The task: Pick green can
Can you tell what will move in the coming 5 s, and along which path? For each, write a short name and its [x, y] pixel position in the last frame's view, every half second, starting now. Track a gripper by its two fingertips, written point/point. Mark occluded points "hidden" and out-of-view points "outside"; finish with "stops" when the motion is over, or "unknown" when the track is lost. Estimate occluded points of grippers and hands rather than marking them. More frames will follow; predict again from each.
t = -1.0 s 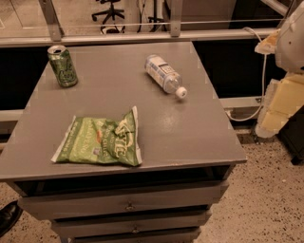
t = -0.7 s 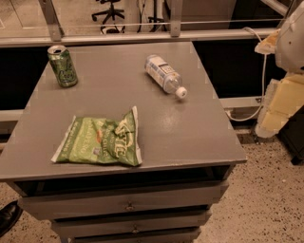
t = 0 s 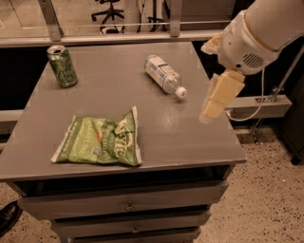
green soda can: [63, 66] [63, 66] [63, 66] [63, 66] [63, 66] [63, 66] [63, 66] [63, 66] [63, 66] [64, 64] [73, 55]
robot gripper: [205, 120]/[202, 48] [163, 116]/[165, 49] [161, 115]/[164, 49] [130, 107]/[138, 46] [98, 98]/[113, 43] [73, 90]/[93, 41] [60, 83]/[85, 41] [50, 83]/[75, 45] [44, 79]/[66, 49] [52, 68]/[60, 52] [61, 59]/[70, 44]

